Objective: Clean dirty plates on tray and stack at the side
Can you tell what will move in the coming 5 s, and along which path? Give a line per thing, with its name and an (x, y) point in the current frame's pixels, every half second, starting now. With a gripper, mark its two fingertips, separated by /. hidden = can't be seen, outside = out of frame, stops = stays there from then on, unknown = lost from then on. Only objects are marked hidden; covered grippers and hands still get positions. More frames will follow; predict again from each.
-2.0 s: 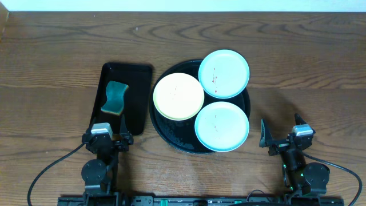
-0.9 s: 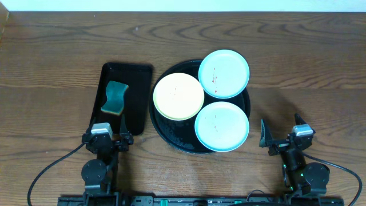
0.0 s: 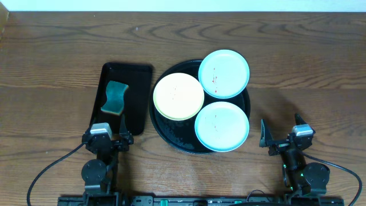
robot's left gripper: (97, 120)/(122, 116) (99, 118)/(123, 114) (93, 91)/(119, 86) (94, 90)/(121, 84) (103, 94)/(127, 88) (99, 84)/(123, 78) (94, 84)/(119, 78) (95, 81)/(119, 76) (106, 88)/(122, 87) (107, 101)/(122, 99) (110, 98)/(125, 97)
robot's right gripper: (264, 119)/(294, 115) (268, 115)/(301, 111) (267, 103)/(300, 94) (262, 78)/(292, 74) (251, 75)/(274, 72) (214, 72)/(224, 72) (203, 95)/(209, 96) (202, 99)/(202, 99) stops

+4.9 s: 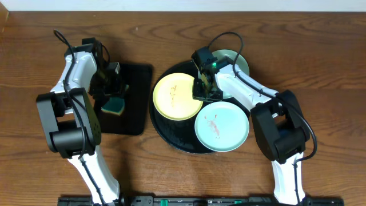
green and yellow sponge: (115, 98) (116, 98) (116, 96) (116, 89) (117, 82) (117, 82) (139, 81) (167, 92) (174, 90) (179, 91) (179, 95)
robot's left gripper: (110, 99)/(124, 98) (117, 100)/(119, 100) (116, 98)/(117, 97) (115, 82)/(117, 81) (116, 81)/(117, 81) (116, 81)/(117, 81) (141, 78)/(143, 78) (167, 94)/(168, 93) (178, 100)/(179, 99) (169, 81)/(170, 81) (174, 105)/(175, 105)

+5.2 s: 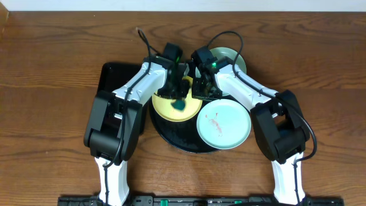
green and yellow sponge: (180, 97) (174, 88) (172, 97) (173, 91) (174, 93) (173, 91) (173, 96) (179, 87) (172, 85) (166, 83) (150, 73)
robot's left gripper: (181, 96)/(182, 96) (169, 90)/(171, 90) (177, 91)/(179, 92) (170, 92)/(171, 92) (188, 96)/(189, 96) (165, 83)/(167, 83) (182, 103)/(183, 103) (167, 85)/(169, 85) (177, 107)/(178, 107) (164, 80)/(166, 80) (148, 68)/(150, 67)

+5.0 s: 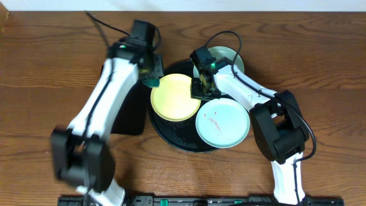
green and yellow sponge: (152, 73) (137, 72) (136, 74) (136, 74) (136, 74) (136, 76) (136, 78) (137, 77) stops
yellow plate: (176, 97) (173, 97) (195, 77) (196, 57) (201, 63) (214, 73) (258, 74) (277, 95) stops
robot's left gripper: (149, 70)/(151, 69) (133, 70)/(135, 70) (133, 71)/(135, 71) (133, 71)/(135, 71) (133, 71)/(135, 71) (133, 72)/(135, 72) (133, 75)/(135, 75) (134, 74)/(135, 74) (133, 74)/(135, 74) (136, 74)/(138, 73) (137, 74)/(139, 73)
robot's right gripper: (199, 96)/(199, 96) (197, 91)/(197, 91) (220, 72)/(220, 72) (216, 65)/(216, 65) (220, 63)/(220, 63) (232, 66)/(232, 66) (305, 79)/(305, 79) (301, 106)/(301, 106) (289, 103)/(298, 109) (247, 106)/(256, 107) (243, 123)/(247, 122)

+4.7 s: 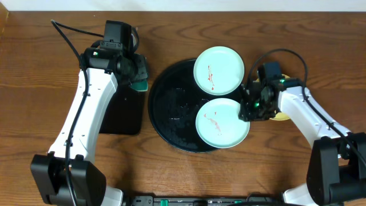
green and yellow sponge: (138, 76) (139, 76) (148, 82) (160, 88) (172, 96) (182, 107) (182, 94) (181, 93) (180, 96) (180, 102) (185, 102)
light blue plate: (222, 123) (219, 126) (209, 123) (199, 118) (190, 114) (189, 113) (189, 112) (190, 114) (192, 117) (191, 116) (189, 114)
robot's left gripper: (137, 74)/(139, 73) (137, 74)/(139, 73) (139, 74)/(141, 74) (153, 77)/(155, 77) (172, 95)/(173, 95) (185, 112)/(187, 112) (182, 86)/(184, 86) (177, 95)/(178, 95) (178, 99)/(180, 99) (184, 96)/(186, 96) (185, 106)/(186, 106)
robot's right gripper: (240, 117)/(249, 117) (244, 123)/(244, 123) (219, 115)/(219, 115) (216, 118)/(216, 118) (214, 118)/(214, 118) (213, 117)/(213, 117) (213, 117)/(213, 117) (214, 117)/(214, 117) (217, 117)/(217, 117) (214, 117)/(214, 117) (214, 117)/(214, 117)

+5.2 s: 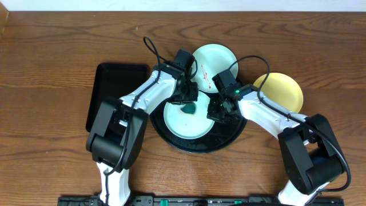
green and yellow sponge: (189, 101) (183, 103) (183, 106) (182, 111) (177, 114) (180, 115) (184, 108) (182, 105) (177, 106) (183, 98) (184, 88)
light blue plate: (213, 68) (213, 68) (213, 68) (213, 68) (213, 68) (214, 69) (216, 70) (218, 70) (219, 71) (224, 72) (224, 72)
robot's left gripper: (189, 100)/(191, 100) (179, 102)/(181, 102) (186, 107)/(188, 107) (171, 114)/(173, 114) (186, 113)/(187, 113) (178, 120)/(180, 120) (185, 100)/(187, 100) (189, 118)/(191, 118) (173, 103)/(174, 104) (184, 97)/(186, 97) (180, 83)/(182, 83)

